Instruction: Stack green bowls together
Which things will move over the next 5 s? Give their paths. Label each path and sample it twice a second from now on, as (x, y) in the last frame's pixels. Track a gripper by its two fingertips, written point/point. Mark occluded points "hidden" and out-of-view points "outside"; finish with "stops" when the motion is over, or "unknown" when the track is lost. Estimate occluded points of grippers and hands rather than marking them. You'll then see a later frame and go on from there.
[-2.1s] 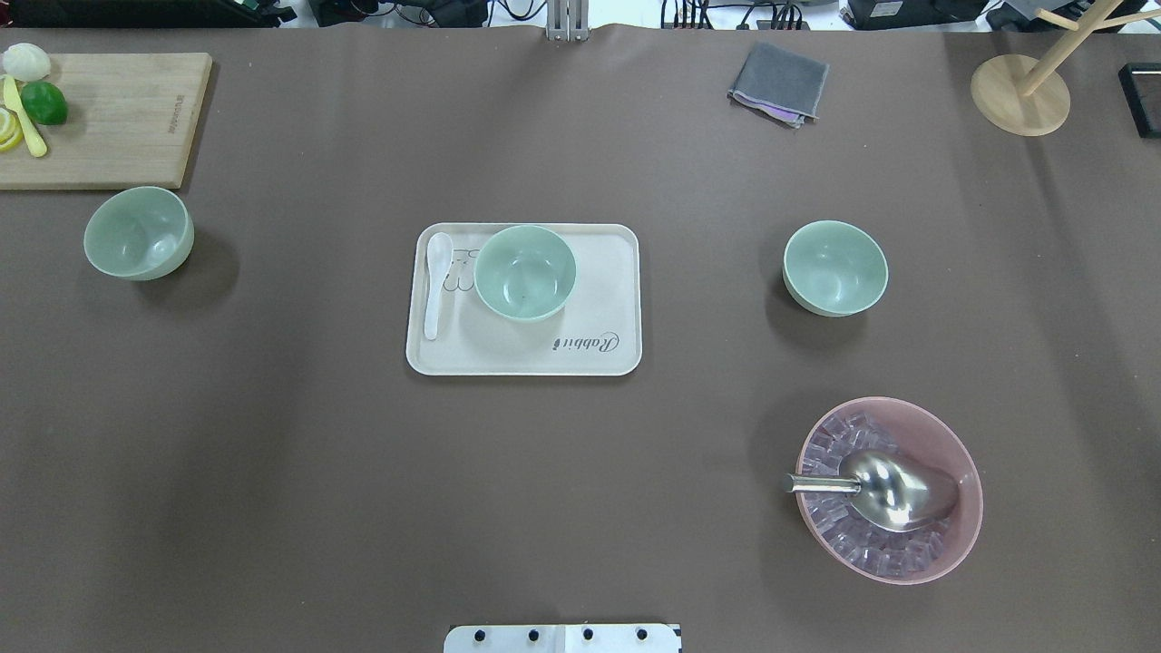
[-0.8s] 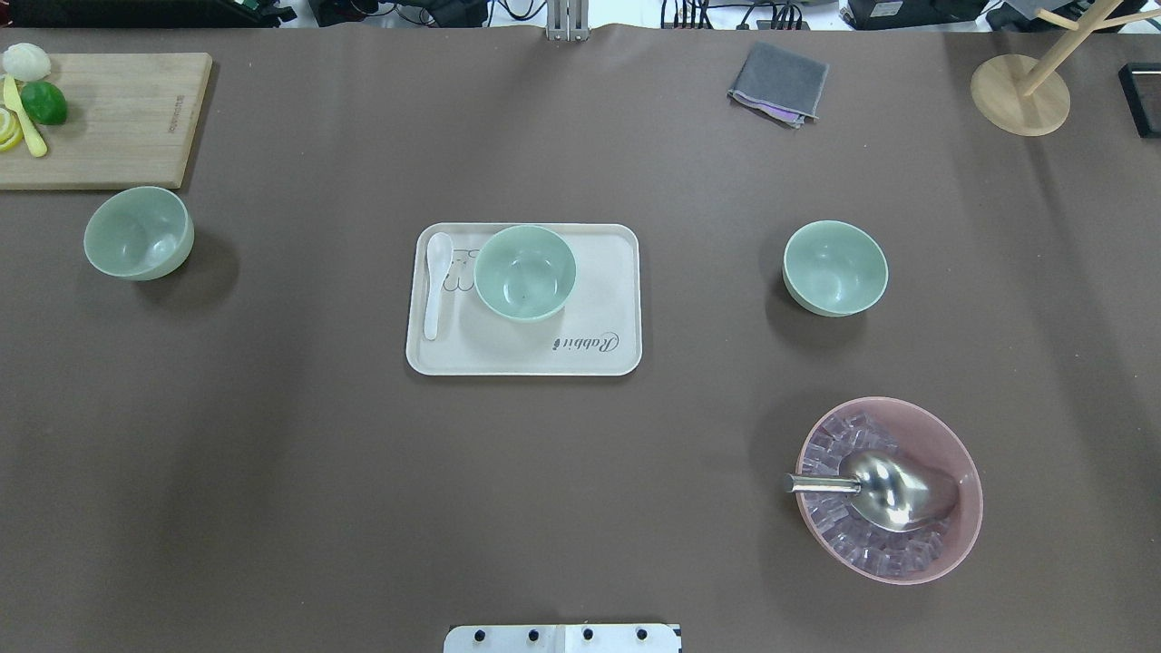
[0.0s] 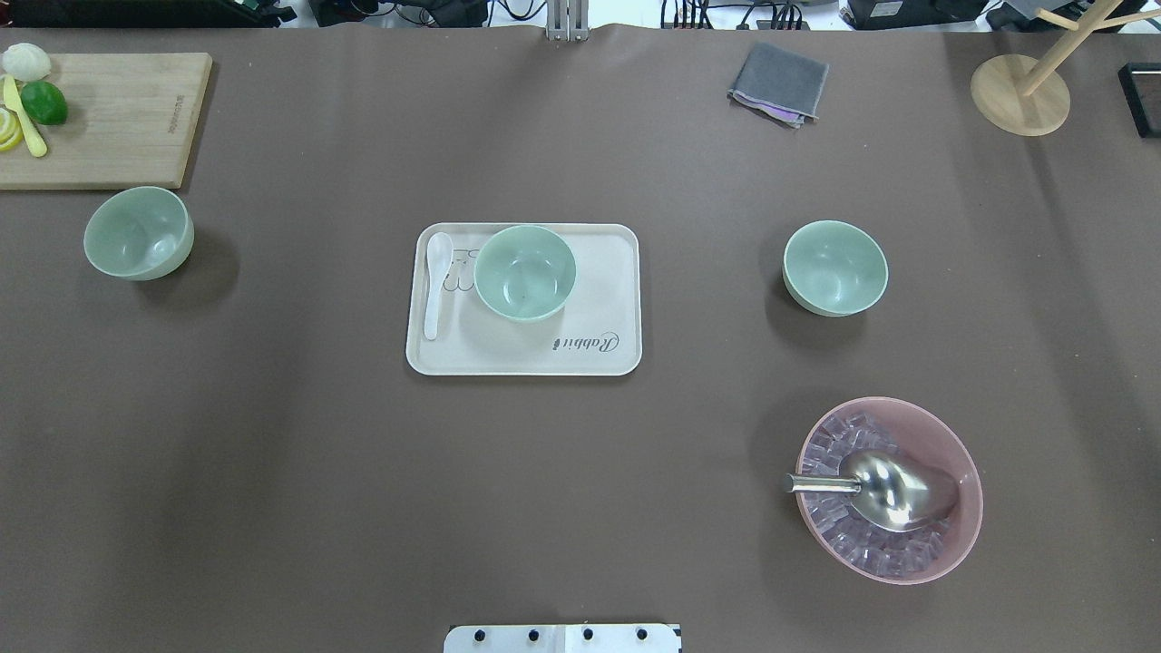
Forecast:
green bowl: (138, 234) (138, 234) (138, 234) (138, 234) (138, 234) (138, 234) (138, 234) (138, 234) (142, 233) (154, 220) (169, 174)
robot's left gripper: outside outside outside outside outside/(45, 215) (26, 233)/(88, 235) (50, 223)/(111, 226) (70, 225)/(124, 229) (88, 230)/(121, 232) (107, 224)/(110, 224) (124, 181)/(126, 180)
robot's right gripper: outside outside outside (1073, 221)/(1135, 211) (992, 220)/(1053, 213) (939, 214)/(1004, 213) (930, 209)/(995, 209) (929, 209)/(995, 208) (929, 207)/(994, 207) (928, 206)/(994, 207) (916, 214)/(982, 212)

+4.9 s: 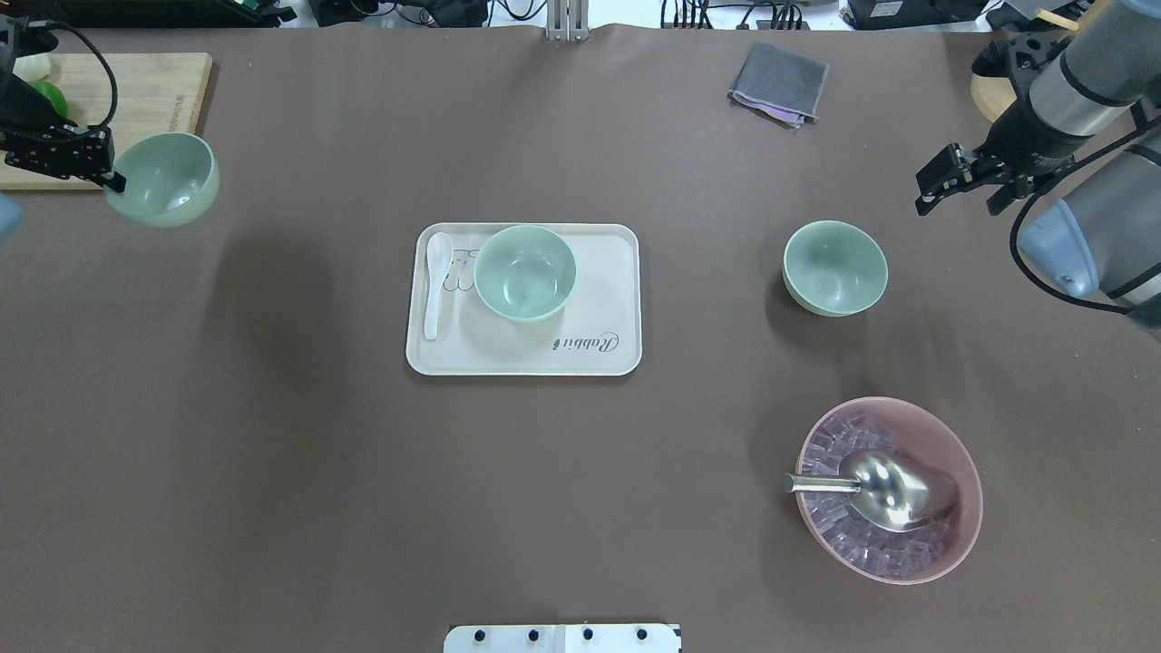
green bowl: (161, 180) (214, 143) (244, 131) (257, 131) (269, 131) (349, 148) (442, 168) (493, 207) (512, 237) (525, 261) (526, 266)
green bowl: (835, 268) (835, 268) (835, 267) (835, 253) (835, 239) (831, 211) (806, 186) (796, 179) (790, 177) stops
robot's left gripper: (119, 186)/(121, 185) (174, 156)/(177, 155) (200, 148)/(203, 147) (202, 147)/(205, 146) (220, 147)/(223, 146) (306, 164)/(309, 163) (391, 184)/(394, 184) (443, 221)/(446, 220) (459, 249)/(462, 248) (474, 275)/(477, 275) (474, 279)/(477, 278)
robot's right gripper: (920, 211)/(985, 211) (878, 239)/(941, 234) (850, 259)/(908, 254) (863, 264)/(872, 264) (871, 246)/(873, 246) (870, 216)/(872, 217) (847, 198)/(850, 198) (835, 191)/(838, 191) (829, 189)/(832, 190) stops

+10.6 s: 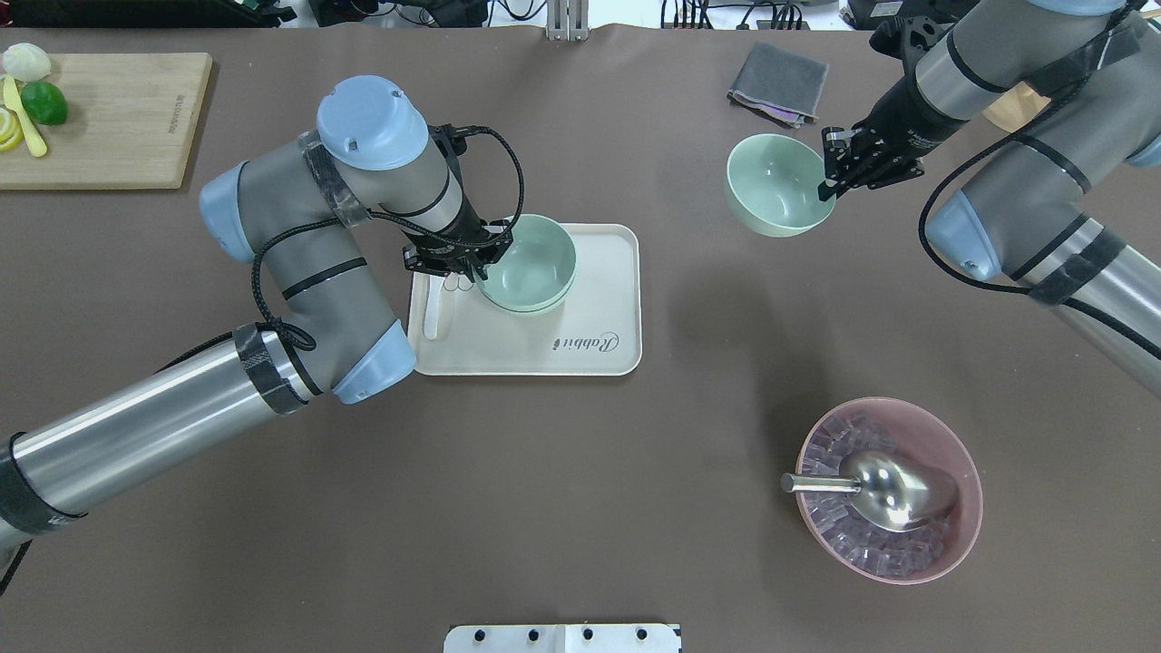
green bowl: (780, 185) (779, 184) (750, 173) (705, 158) (644, 164) (580, 199) (528, 235) (525, 250) stops
robot's left gripper: (476, 274)/(480, 273) (455, 272)/(498, 262) (431, 249)/(496, 232) (375, 218)/(441, 202) (297, 192)/(364, 178) (243, 184)/(311, 172) (236, 188)/(303, 176) stops
robot's right gripper: (821, 197)/(824, 197) (821, 197)/(824, 197) (809, 186)/(812, 187) (770, 162)/(773, 163) (695, 180)/(698, 181) (619, 223)/(623, 224) (580, 246)/(583, 246) (576, 260)/(579, 260) stops

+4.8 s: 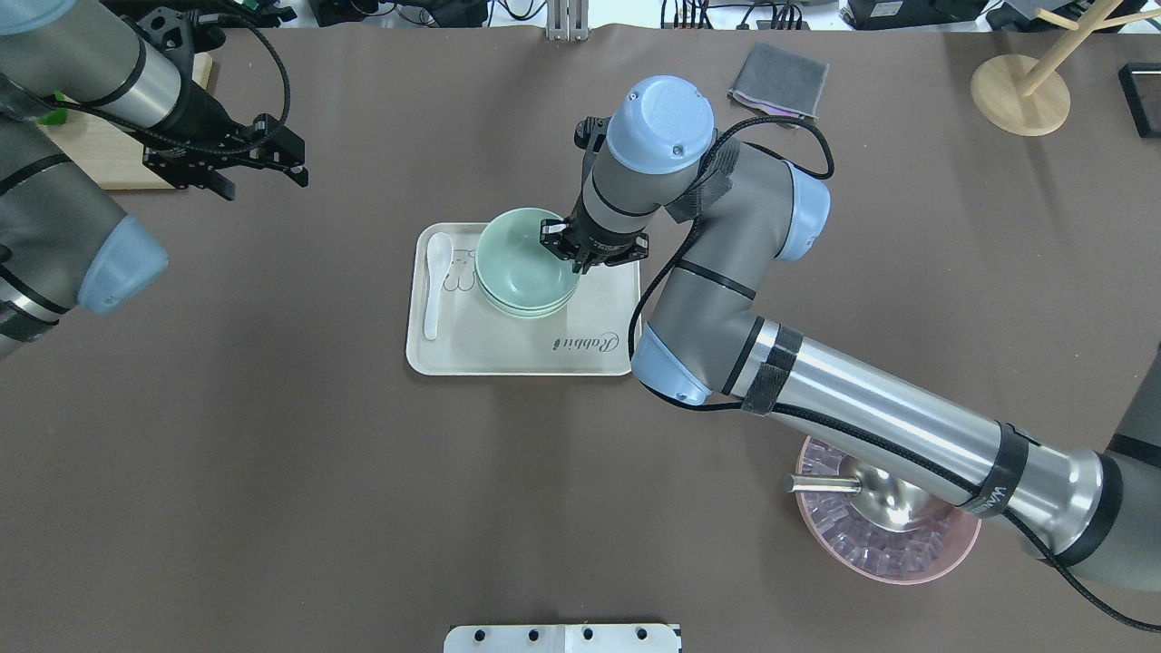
robot's left gripper: (236, 192)/(303, 180) (236, 192)/(303, 180) (236, 192)/(303, 180) (236, 191)/(303, 179) (235, 190)/(302, 178) (212, 170)/(280, 161) (115, 130)/(186, 129) outside outside outside outside
robot's right gripper: (579, 267)/(582, 267) (579, 268)/(582, 268) (576, 267)/(579, 267) (566, 265)/(591, 267) (558, 244)/(623, 251) (624, 209)/(691, 213) (759, 187)/(826, 178) (946, 181)/(1008, 161) (1126, 234)/outside outside outside

